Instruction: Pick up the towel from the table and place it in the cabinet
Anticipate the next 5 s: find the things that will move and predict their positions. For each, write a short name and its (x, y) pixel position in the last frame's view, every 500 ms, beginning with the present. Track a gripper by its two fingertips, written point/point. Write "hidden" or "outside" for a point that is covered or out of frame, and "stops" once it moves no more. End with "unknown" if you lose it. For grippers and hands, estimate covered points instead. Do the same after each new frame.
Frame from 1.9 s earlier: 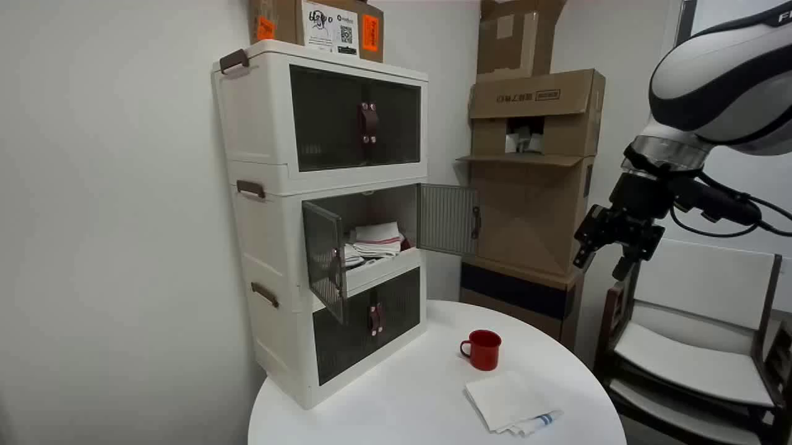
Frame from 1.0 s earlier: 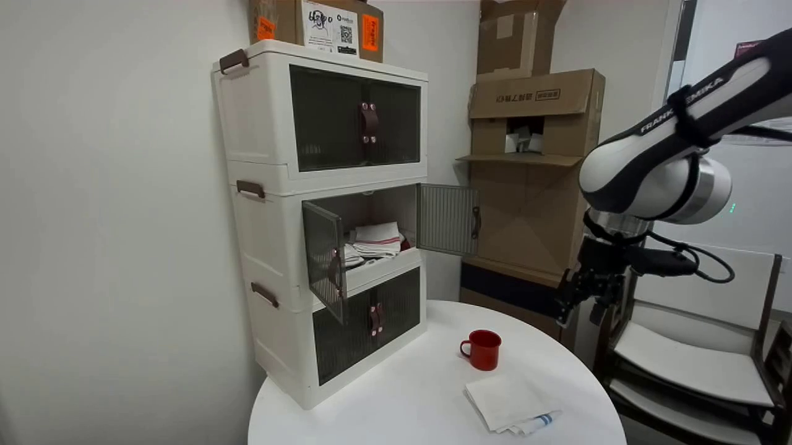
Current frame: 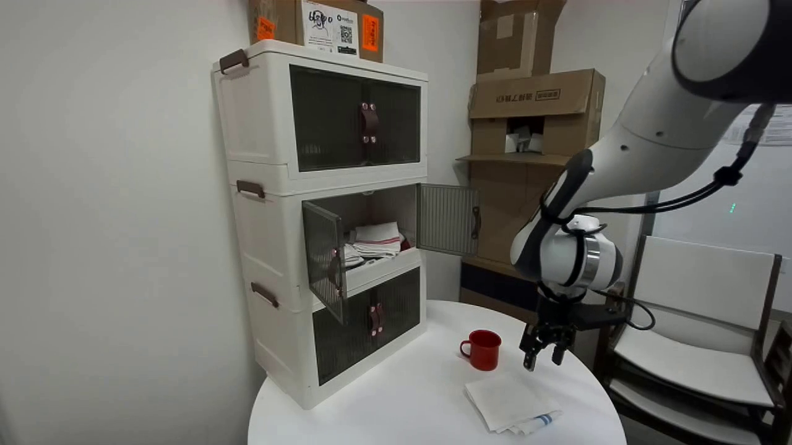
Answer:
white towel with blue stripes: (510, 403) (510, 403) (510, 403) (510, 403) (510, 403) (510, 403) (508, 402) (504, 401) (488, 391) (478, 343) (460, 283)
gripper: (555, 362)/(530, 369) (542, 373)/(516, 381) (536, 390)/(510, 398) (544, 388)/(518, 394) (563, 385)/(534, 387) (566, 397)/(536, 397) (563, 411)/(539, 411) (548, 412)/(541, 412) (522, 392)/(521, 391) (484, 315)/(483, 314) (470, 257)/(469, 256)

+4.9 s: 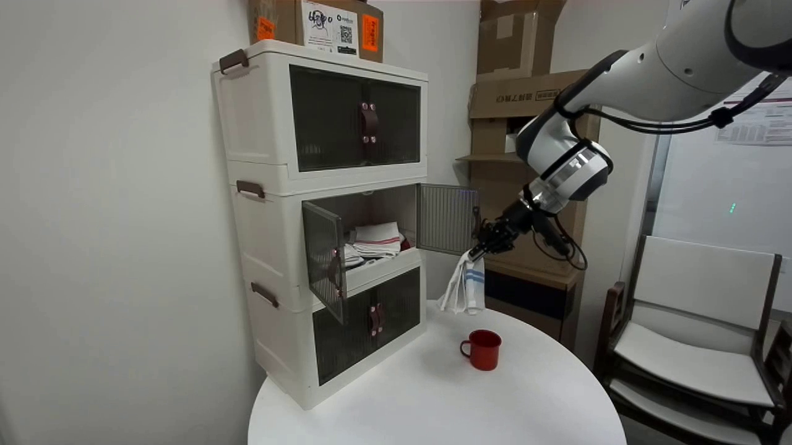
white towel with blue stripes: (464, 286) (436, 263) (408, 244) (393, 243) (390, 244) (387, 247) (381, 252) (377, 250) (373, 248) (369, 245) (365, 244)
gripper: (473, 262)/(472, 261) (440, 231)/(439, 231) (411, 219)/(410, 218) (389, 221)/(388, 220) (389, 220)/(388, 220) (383, 222)/(382, 222) (369, 231)/(368, 231) (366, 233)/(365, 232) (355, 229)/(354, 228) (349, 221)/(348, 220) (346, 219)/(345, 219)

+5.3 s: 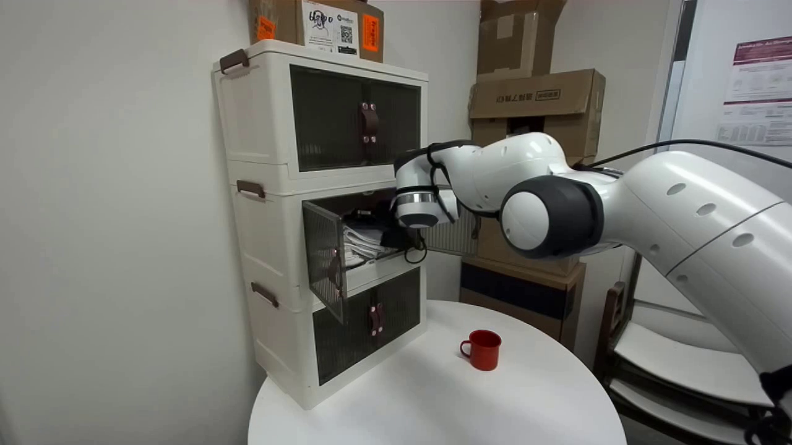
gripper: (345, 220)/(344, 220) (350, 220)/(338, 216) (356, 223)/(339, 212) (365, 231)/(347, 219) (380, 229)/(361, 217) (415, 230)/(399, 214) (459, 258)/(441, 257) (480, 260)/(459, 270) (474, 252)/(452, 256) (473, 230)/(457, 234) (467, 204)/(453, 212)

